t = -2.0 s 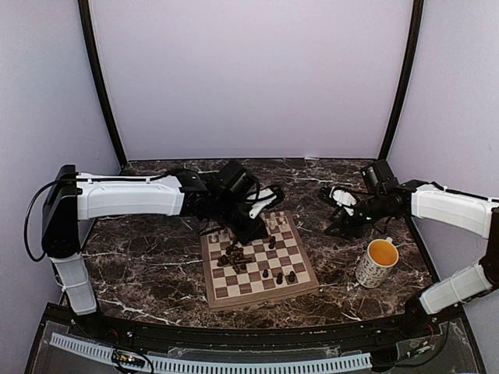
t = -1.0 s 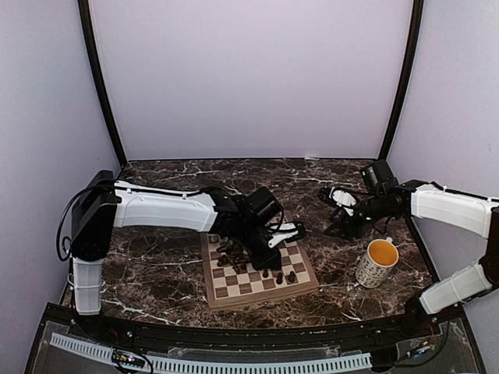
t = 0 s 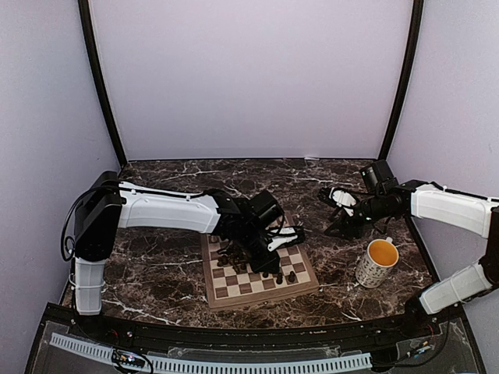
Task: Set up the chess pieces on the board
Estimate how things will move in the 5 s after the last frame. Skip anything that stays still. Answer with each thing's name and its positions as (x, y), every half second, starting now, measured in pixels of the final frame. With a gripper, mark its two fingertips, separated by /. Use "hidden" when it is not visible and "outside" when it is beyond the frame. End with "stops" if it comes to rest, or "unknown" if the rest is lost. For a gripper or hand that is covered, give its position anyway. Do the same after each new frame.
dark chess rook: hidden hidden hidden (271, 245) (271, 245) (271, 244) (271, 244) (281, 251) (302, 269) (307, 272) (304, 273)
robot's left gripper: (275, 268)/(277, 272) (275, 267)/(278, 273) (274, 259)/(278, 267) (264, 222)/(270, 228) (270, 232)/(277, 239) (269, 238)/(275, 244) (267, 241)/(270, 243) (289, 251)/(292, 254) (305, 267)/(307, 271) stops

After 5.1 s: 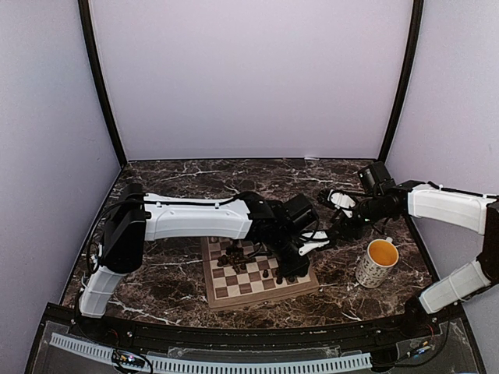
dark chess pawn: hidden hidden hidden hidden (273, 240) (273, 240) (275, 240) (282, 240) (299, 263) stops
robot's left gripper: (303, 270)/(305, 275) (302, 272)/(304, 277) (302, 272)/(304, 278) (305, 241)/(310, 253) (268, 219)/(276, 226) (267, 234)/(275, 240) (271, 238)/(276, 241) (282, 239)/(284, 241) (299, 261)/(300, 263) stops

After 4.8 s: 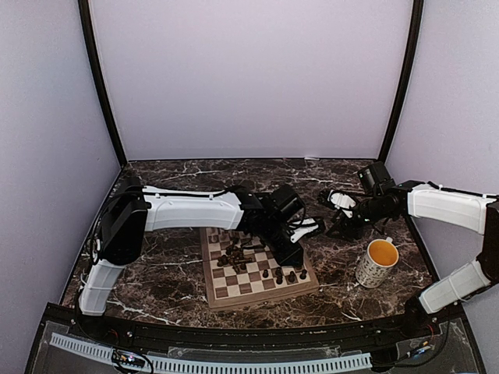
dark chess rook: (224, 259) (224, 259) (224, 259) (224, 259) (224, 259) (224, 259) (224, 259) (224, 259) (226, 248) (220, 265) (220, 283)
dark chess pawn: (221, 263) (221, 263) (221, 263) (221, 263) (221, 263) (221, 263) (221, 263) (221, 263) (209, 258) hidden hidden
robot's left gripper: (298, 261)/(301, 265) (298, 259)/(302, 265) (292, 238)/(297, 247) (229, 232)/(236, 238) (222, 239)/(230, 245) (222, 247)/(230, 253) (223, 251)/(230, 256) (224, 257)/(228, 260) (224, 247)/(227, 249) (219, 260)/(222, 263) (218, 283)/(220, 286)

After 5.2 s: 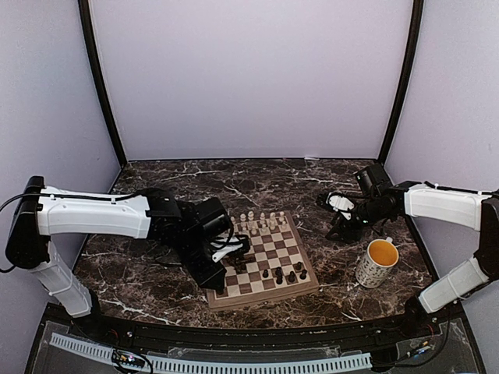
dark chess pawn: hidden hidden hidden (200, 295) (200, 295) (200, 298) hidden (201, 292) (222, 259) (251, 236) (260, 229)
robot's left gripper: (219, 285)/(222, 288) (220, 287)/(222, 290) (218, 284)/(224, 291) (203, 267)/(212, 273) (189, 292)/(200, 293) (195, 301)/(204, 301) (197, 302)/(205, 303) (192, 295)/(197, 297) (226, 252)/(229, 257) (258, 226)/(261, 232) (259, 229)/(261, 234)
robot's right gripper: (327, 237)/(332, 224) (327, 237)/(332, 224) (327, 237)/(332, 224) (327, 237)/(332, 224) (327, 237)/(332, 224) (327, 237)/(332, 223) (327, 237)/(332, 223) (327, 237)/(332, 223) (290, 194)/(293, 181) (264, 215)/(266, 207) (260, 223)/(260, 215)

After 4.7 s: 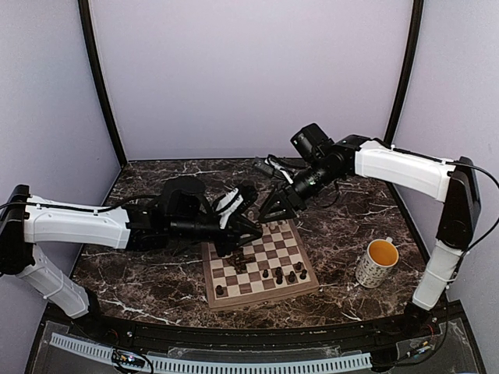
dark chess pawn: (260, 229) (260, 229) (260, 230) (273, 239) (282, 251) (284, 261) (285, 266) (286, 269) stops
robot's left gripper: (258, 229)/(261, 234) (261, 228)/(264, 233) (260, 231)/(262, 236) (257, 227)/(262, 238) (236, 212)/(246, 225) (231, 207)/(242, 220) stops
robot's right gripper: (259, 221)/(261, 213) (259, 227)/(259, 219) (257, 228)/(258, 223) (263, 227)/(263, 224) (287, 254)/(287, 252) (282, 260)/(282, 257) (283, 266)/(283, 263) (283, 268)/(283, 264) stops

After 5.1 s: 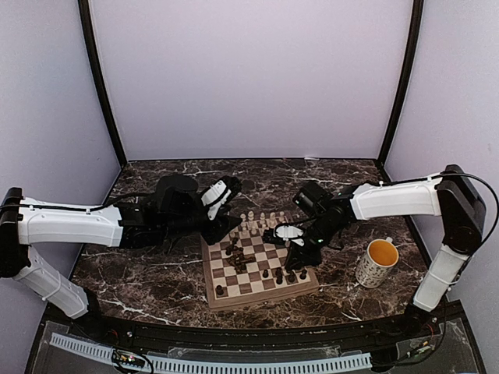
dark chess pawn: (243, 266) (243, 266) (243, 266) (243, 266) (243, 266) (243, 266) (243, 266) (244, 267) (248, 271) (252, 274) (255, 276)
robot's left gripper: (230, 208)/(241, 221) (231, 207)/(241, 220) (231, 208)/(241, 221) (228, 213)/(239, 224) (218, 258)/(226, 269) (203, 245)/(214, 253) (185, 229)/(198, 234) (185, 229)/(198, 233) (188, 231)/(200, 236) stops
robot's right gripper: (287, 268)/(287, 265) (287, 269)/(287, 264) (285, 267)/(285, 262) (287, 251)/(288, 243) (285, 246)/(286, 239) (263, 252)/(263, 245) (245, 268)/(244, 261) (244, 266)/(244, 263) (249, 261)/(248, 258) (254, 274)/(254, 271) (256, 276)/(255, 272)

